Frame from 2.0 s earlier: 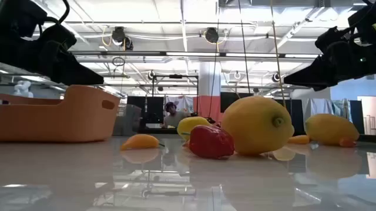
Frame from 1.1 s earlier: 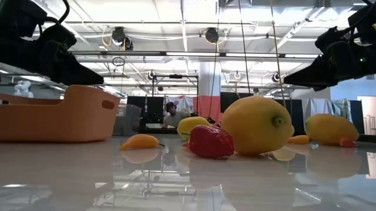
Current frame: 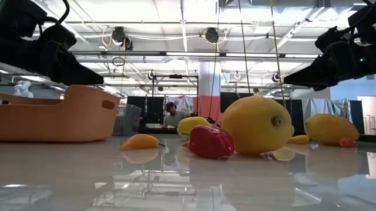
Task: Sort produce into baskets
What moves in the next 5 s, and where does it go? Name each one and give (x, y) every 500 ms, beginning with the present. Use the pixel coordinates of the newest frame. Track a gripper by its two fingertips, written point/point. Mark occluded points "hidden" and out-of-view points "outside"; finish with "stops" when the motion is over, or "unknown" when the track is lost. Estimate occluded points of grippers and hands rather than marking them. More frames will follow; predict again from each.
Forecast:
robot's left gripper: (103, 84)/(102, 82) (103, 84)/(102, 82) (103, 84)/(102, 82) (106, 75)/(107, 65) (121, 41)/(122, 32) (169, 36)/(169, 29) (186, 54)/(183, 51) (205, 90)/(202, 89) (208, 116)/(203, 119) (203, 131)/(198, 135) (201, 131)/(197, 134)
robot's right gripper: (284, 81)/(283, 83) (284, 81)/(283, 83) (284, 81)/(283, 83) (282, 75)/(282, 78) (280, 63)/(280, 66) (279, 24)/(277, 28) (249, 22)/(247, 27) (244, 36)/(241, 41) (253, 52)/(250, 56) (250, 54)/(247, 57) (248, 52)/(245, 55)

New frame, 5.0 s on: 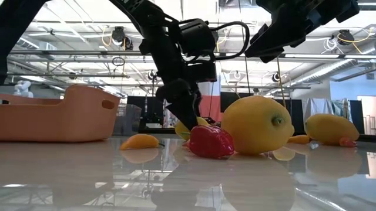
small yellow lemon: (193, 128) (167, 81) (131, 89) hidden hidden hidden hidden hidden hidden hidden hidden
robot's left gripper: (201, 131)/(197, 134) (175, 86)/(171, 83) (132, 85)/(134, 84) (104, 101)/(110, 102) (100, 100)/(107, 103) (99, 100)/(106, 103) (158, 79)/(164, 72) (182, 67)/(187, 56) (215, 64)/(216, 47) (245, 3)/outside (306, 28)/outside
robot's right gripper: (248, 52)/(245, 55) (243, 56)/(241, 59) (239, 58)/(237, 60) (228, 38)/(226, 40) (227, 40)/(226, 42) (228, 40)/(226, 43) (236, 65)/(235, 64) (227, 62)/(226, 61) (247, 61)/(247, 62) (289, 44)/(288, 48) (308, 50)/(306, 54)

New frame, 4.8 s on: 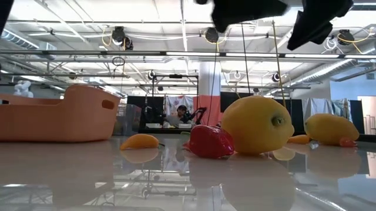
golden yellow lemon: (331, 130) (331, 130) (331, 130) (331, 130) (331, 130) (336, 129) (341, 129) (345, 129) (345, 129) (336, 129) (327, 129)
red-orange pepper: (348, 142) (348, 142) (348, 142) (348, 142) (348, 142) (353, 143) (359, 143) (363, 143) stops
robot's left gripper: (289, 8)/outside (315, 73)/(336, 64) (328, 90)/(343, 90) (328, 105)/(339, 109) (321, 111)/(330, 116) (322, 121)/(331, 127) (322, 122)/(331, 128) (319, 128)/(330, 132) (317, 129)/(330, 133) stops
robot's right gripper: (292, 46)/(291, 50) (322, 40)/(321, 43) (322, 32)/(320, 35) (319, 36)/(318, 39) (318, 36)/(317, 39) (318, 36)/(316, 39) (335, 59)/(335, 61) outside (374, 123)/(374, 123) (366, 127)/(366, 127) (347, 125)/(347, 125)

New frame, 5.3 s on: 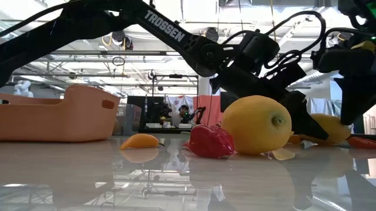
golden yellow lemon: (324, 129) (316, 124) (287, 103) (193, 95) (147, 72) (111, 91) (119, 99) (119, 111) (116, 125) stops
robot's left gripper: (318, 131)/(330, 135) (318, 132)/(329, 135) (291, 102)/(297, 103) (187, 94)/(185, 95) (142, 71)/(142, 70) (106, 90)/(106, 91) (107, 96)/(106, 98) (118, 98)/(118, 100) (151, 91)/(152, 87) (220, 59)/(224, 50) (251, 90)/(263, 82)
robot's right gripper: (344, 125)/(344, 125) (345, 125)/(345, 125) (331, 106)/(331, 106) (332, 101)/(332, 101) (327, 103)/(327, 103) (322, 98)/(322, 98) (317, 93)/(317, 93) (317, 93)/(317, 93) (312, 92)/(312, 92) stops

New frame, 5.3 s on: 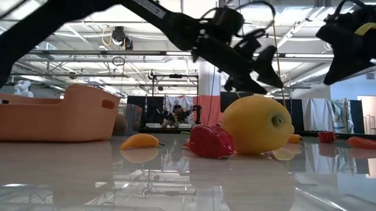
pale yellow lemon: (283, 130) (283, 130) (283, 130) (293, 129) (297, 129) (296, 130) (296, 131) (297, 131) (294, 131) (290, 131) (290, 131)
robot's left gripper: (267, 92)/(283, 86) (274, 104)/(292, 101) (284, 108)/(302, 108) (283, 119)/(301, 119) (281, 125)/(299, 127) (276, 122)/(292, 125) (280, 107)/(296, 107) (278, 125)/(293, 126) (275, 127)/(291, 129) stops
robot's right gripper: (327, 83)/(327, 83) (327, 78)/(327, 78) (326, 78)/(326, 78) (326, 78)/(326, 78) (326, 78)/(326, 78) (326, 85)/(326, 85) (317, 95)/(317, 95) (302, 117)/(302, 117) (301, 132)/(301, 132) (289, 133)/(289, 133) (285, 133)/(285, 133)

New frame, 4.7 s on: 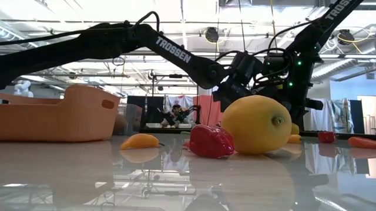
pale yellow lemon: (288, 131) (291, 131) (298, 130) (302, 128) (311, 131) (310, 131) (305, 131) stops
robot's left gripper: (276, 127)/(291, 130) (281, 128)/(295, 130) (288, 127)/(302, 129) (288, 133)/(302, 136) (288, 129)/(302, 132) (295, 128)/(310, 131) (293, 128)/(309, 131) (291, 128)/(307, 131) stops
robot's right gripper: (286, 132)/(286, 132) (286, 133)/(286, 133) (290, 131)/(290, 131) (311, 117)/(311, 117) (320, 119)/(320, 119) (327, 136)/(327, 136) (315, 138)/(315, 138) (323, 139)/(323, 139) (325, 132)/(325, 132) (313, 130)/(313, 130) (312, 131)/(312, 131)

